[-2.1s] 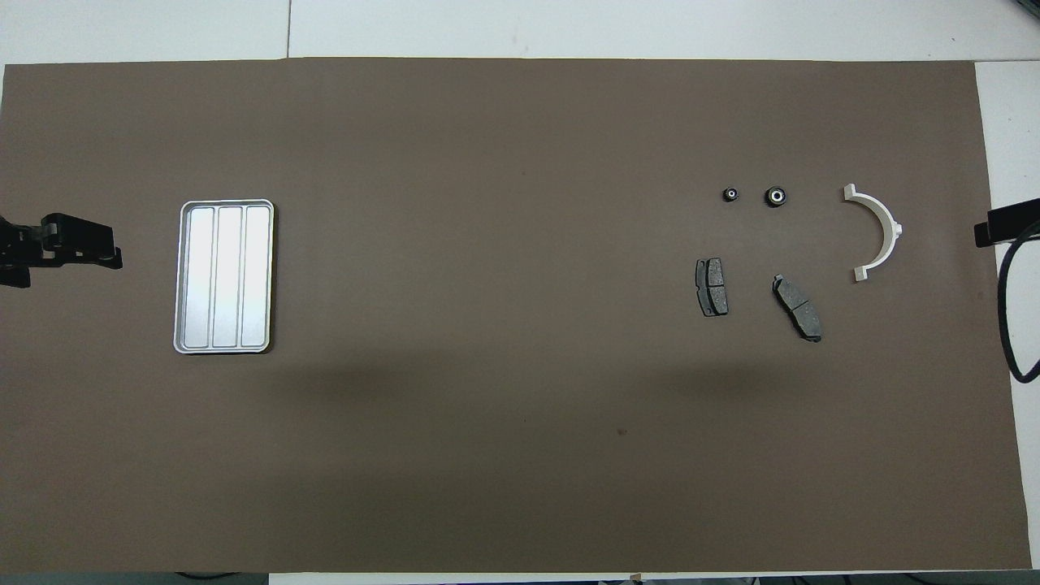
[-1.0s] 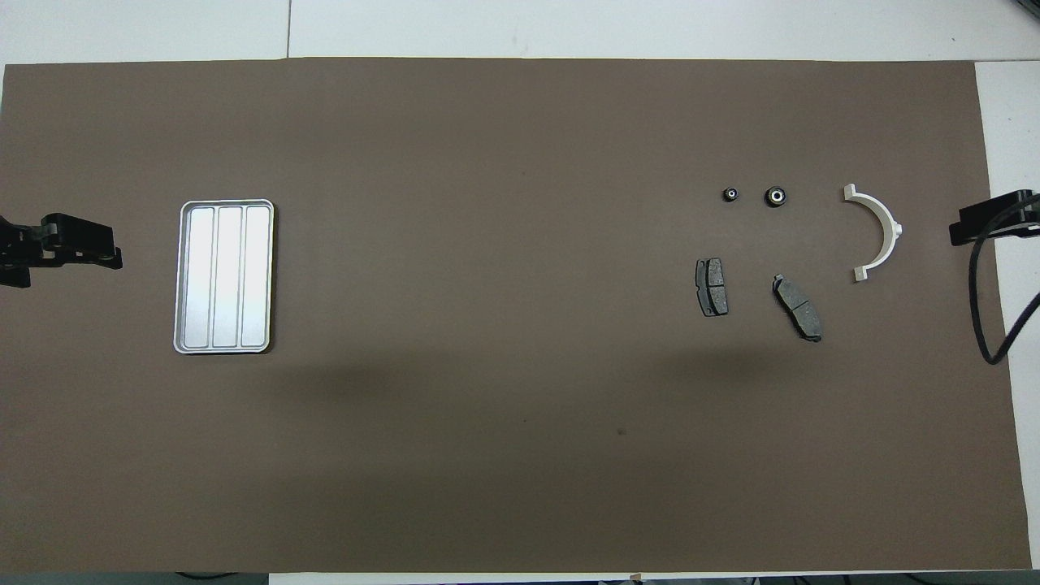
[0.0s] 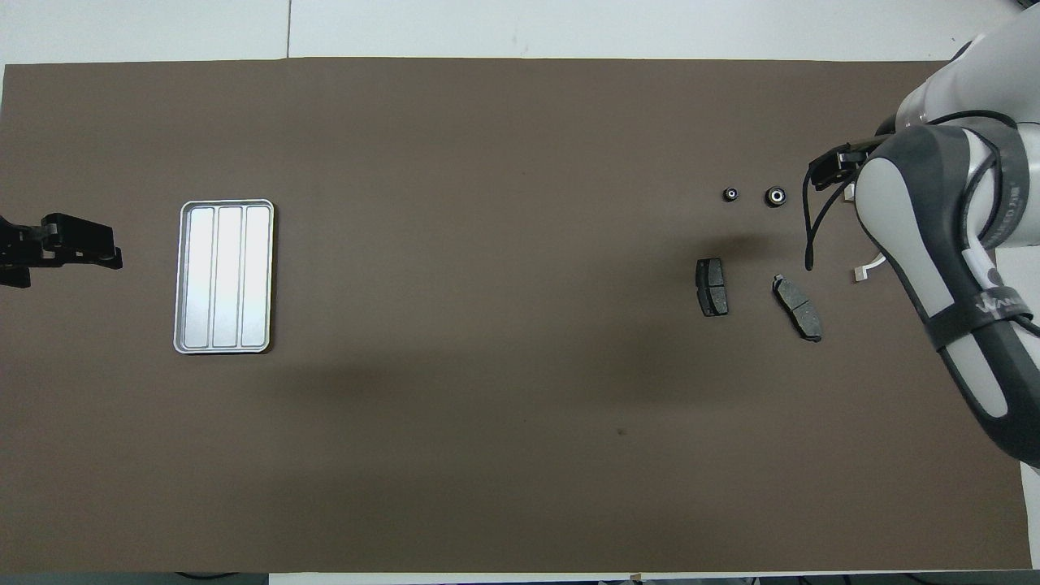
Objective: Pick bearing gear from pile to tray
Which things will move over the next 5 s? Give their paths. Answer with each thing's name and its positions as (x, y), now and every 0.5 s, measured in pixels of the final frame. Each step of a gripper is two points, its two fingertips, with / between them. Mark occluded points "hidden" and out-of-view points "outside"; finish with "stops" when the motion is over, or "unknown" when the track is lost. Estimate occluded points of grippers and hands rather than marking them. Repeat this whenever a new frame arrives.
robot's right gripper: (889, 173)/(819, 182) (847, 167)/(784, 173) (832, 158)/(770, 161) (804, 172)/(746, 172) (797, 169)/(741, 169) (792, 176)/(741, 175) (792, 186)/(742, 185) (797, 191)/(746, 189) (798, 196)/(755, 195) (785, 196)/(762, 196) (783, 196)/(762, 195)

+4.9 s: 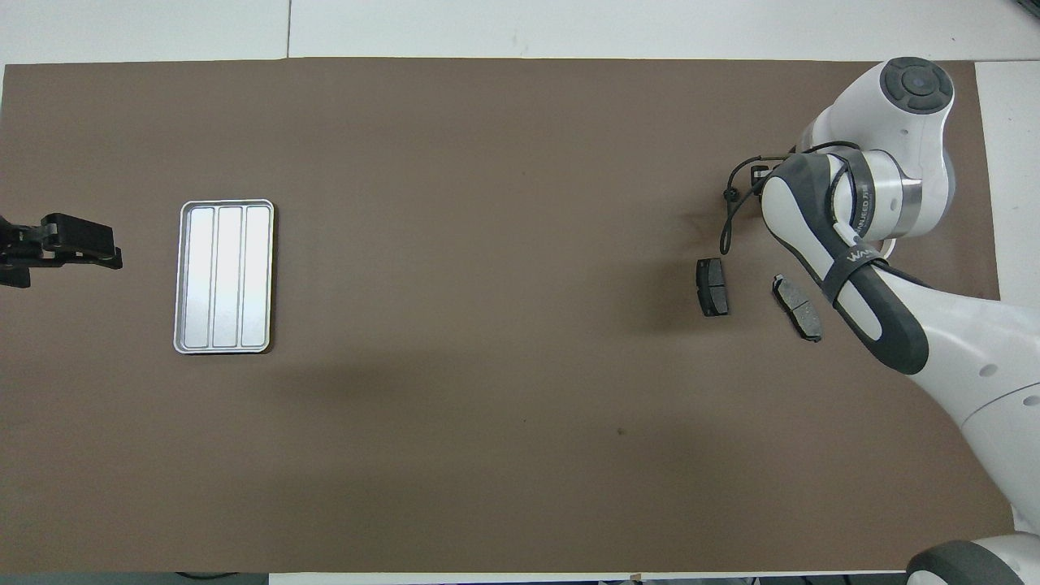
robot's left gripper: (109, 258)/(23, 276) (109, 258)/(23, 276) (109, 258)/(23, 276) (109, 258)/(23, 276) (109, 258)/(23, 276) (109, 258)/(23, 276) (109, 258)/(23, 276) (109, 258)/(23, 276) (138, 254)/(54, 278) (291, 254)/(216, 283) (427, 245)/(368, 273)
robot's right gripper: (784, 196)/(763, 196) (766, 188)/(744, 188) (704, 188)/(681, 185) (598, 217)/(575, 210) (504, 261)/(484, 252) (487, 280)/(468, 271) (483, 287)/(465, 278) (495, 287)/(456, 268) (543, 244)/(485, 220) (633, 202)/(572, 187) (682, 195)/(625, 187)

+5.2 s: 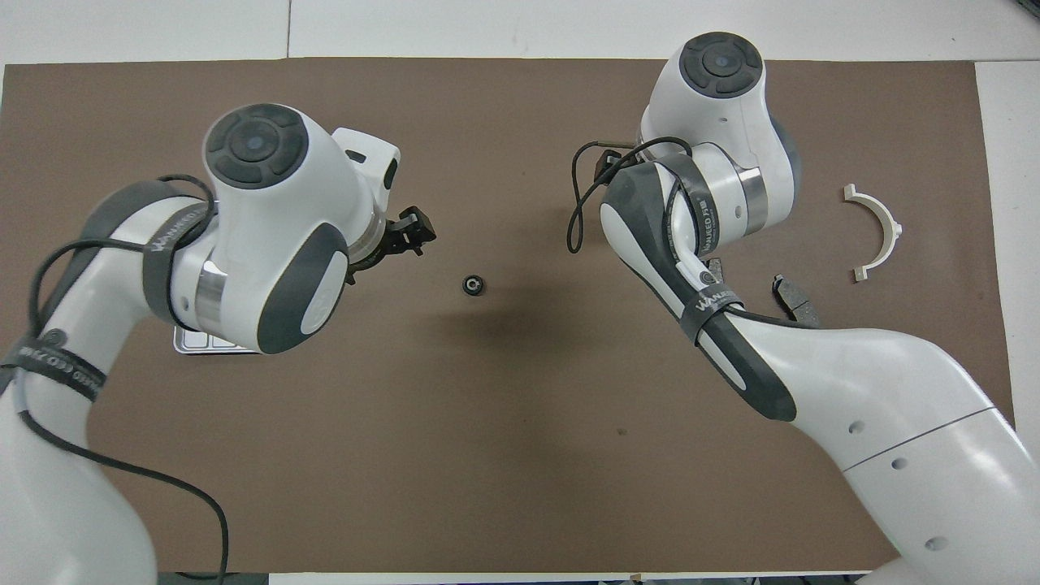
large black bearing gear: (473, 284) (473, 284) (473, 284) (473, 284) (473, 284) (473, 284) hidden hidden (222, 282) (217, 300) (221, 305)
robot's left gripper: (454, 243)/(402, 273) (487, 259)/(439, 289) (491, 262)/(443, 292) (487, 264)/(445, 292) (485, 269)/(447, 293) (476, 273)/(456, 286) (455, 264)/(438, 276) (315, 261)/(294, 271) (222, 274)/(199, 280) (219, 293)/(197, 299) (220, 298)/(200, 304)
robot's right gripper: (704, 191)/(646, 186) (734, 182)/(678, 183) (736, 190)/(681, 195) (752, 187)/(697, 193) (756, 189)/(701, 194) (755, 189)/(705, 193) (749, 190)/(710, 194) (744, 191)/(714, 194) (737, 191)/(720, 193) (735, 191)/(721, 193) (691, 191)/(676, 192)

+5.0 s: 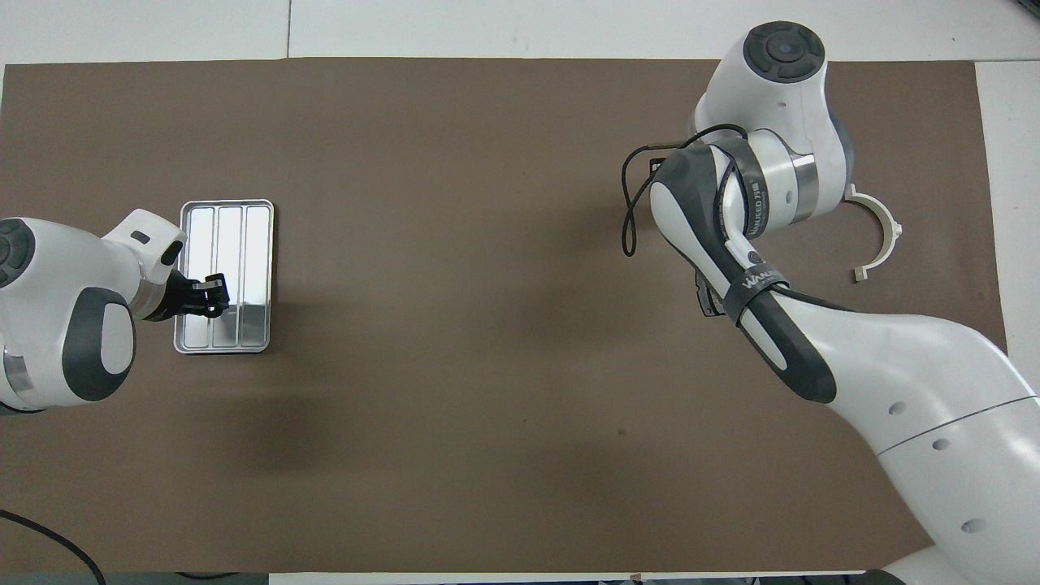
robot's left gripper: (221, 298)/(200, 304) (228, 304)/(208, 310) (232, 305)/(212, 311) (238, 288)/(188, 303) (236, 265)/(179, 280) (257, 260)/(200, 279) (337, 245)/(282, 271) (477, 258)/(427, 286) (472, 265)/(429, 289) (470, 271)/(440, 289) (467, 274)/(445, 287)
robot's right gripper: (690, 192)/(676, 192) (573, 222)/(558, 218) (487, 269)/(473, 264) (472, 287)/(459, 282) (481, 288)/(453, 277) (522, 261)/(468, 237) (625, 199)/(559, 183) (837, 152)/(756, 148) (978, 180)/(882, 174) (1032, 191)/(938, 187) (1034, 208)/(939, 205)

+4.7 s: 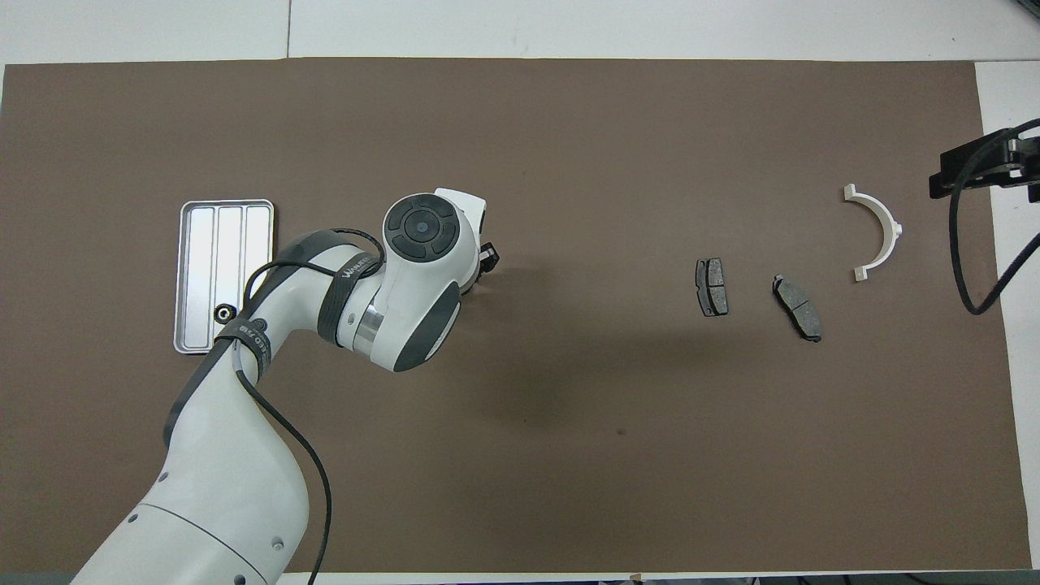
small black bearing gear: (465, 288) hidden hidden (258, 240) (220, 241) (224, 253) stops
robot's left gripper: (468, 273)/(443, 288) (463, 277)/(451, 284) (378, 251)/(365, 258) (202, 228)/(187, 234) (220, 233)/(206, 238) (227, 248)/(214, 253) (230, 250)/(214, 256) (207, 221)/(147, 243) (119, 261)/(41, 291) (94, 279)/(10, 305) (110, 272)/(26, 294)
robot's right gripper: (1019, 191)/(928, 188) (1025, 219)/(932, 217) (999, 222)/(910, 220) (1019, 222)/(927, 220) (1020, 239)/(928, 238) (1020, 241)/(928, 239) (1021, 242)/(929, 240) (1026, 229)/(932, 228) stops

